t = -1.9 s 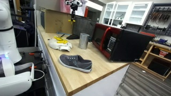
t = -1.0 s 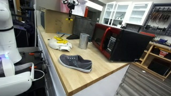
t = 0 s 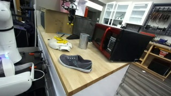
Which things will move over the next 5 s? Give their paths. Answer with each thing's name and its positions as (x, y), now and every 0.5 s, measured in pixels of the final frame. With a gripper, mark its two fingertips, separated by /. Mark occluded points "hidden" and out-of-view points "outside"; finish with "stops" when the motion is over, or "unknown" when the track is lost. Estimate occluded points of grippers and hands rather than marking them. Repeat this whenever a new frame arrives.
yellow T-handle hex key: (70, 26) (71, 27) (72, 28) (71, 30) (71, 31) (71, 31) (71, 30) (70, 30) stops
gripper: (70, 24)/(70, 24) (71, 26)/(71, 25) (71, 27)/(72, 27) (71, 29)/(72, 29) (71, 30)/(71, 30) (71, 30)/(71, 30) (71, 30)/(71, 29) (70, 29)/(70, 29) (69, 29)/(70, 29) stops

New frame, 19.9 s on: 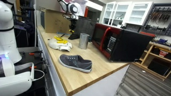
gripper: (71, 32)/(72, 32) (71, 32)/(72, 32) (71, 33)/(72, 33) (71, 33)/(72, 33) (70, 32)/(73, 32) (70, 30)/(73, 30) (70, 29)/(72, 28) (71, 28)/(71, 27) (72, 26)/(69, 25) (71, 25)/(68, 23) (71, 24)/(67, 22)

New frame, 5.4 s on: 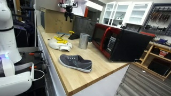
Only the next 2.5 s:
gripper: (71, 22)/(67, 21) (70, 21)/(66, 20) (69, 20)/(65, 18) (68, 19)/(64, 17) stops

